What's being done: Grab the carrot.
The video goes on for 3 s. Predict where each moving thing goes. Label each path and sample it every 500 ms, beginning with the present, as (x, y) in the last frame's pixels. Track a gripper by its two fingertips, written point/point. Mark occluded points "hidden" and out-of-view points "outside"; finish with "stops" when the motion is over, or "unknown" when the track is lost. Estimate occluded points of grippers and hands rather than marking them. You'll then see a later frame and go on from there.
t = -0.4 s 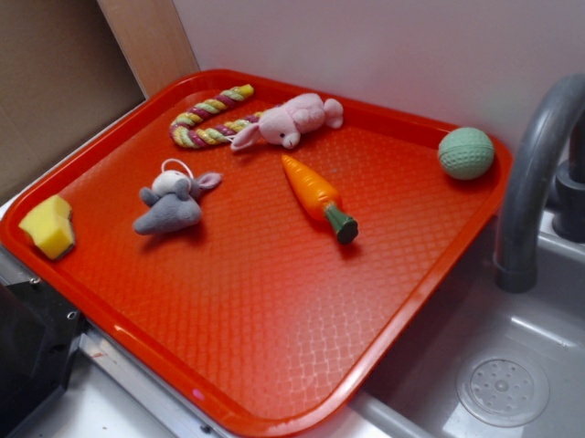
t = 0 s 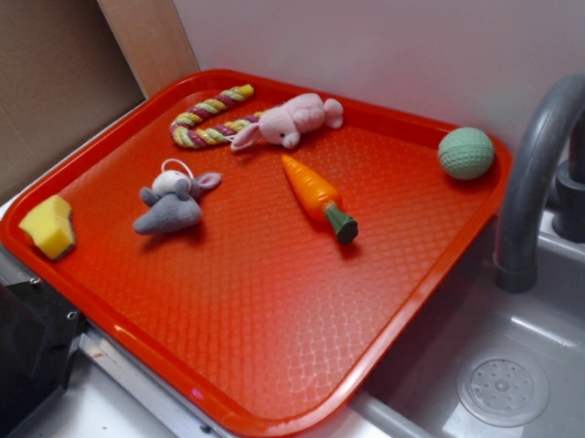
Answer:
orange toy carrot: (318, 197) (318, 197) (318, 197) (318, 197) (318, 197) (292, 179) (265, 162)
robot's right gripper: outside (46, 17)/(103, 19) (220, 63)/(310, 54) (289, 138)/(376, 130) (300, 193)/(378, 191) (308, 207)/(377, 199) (272, 169)/(323, 178)

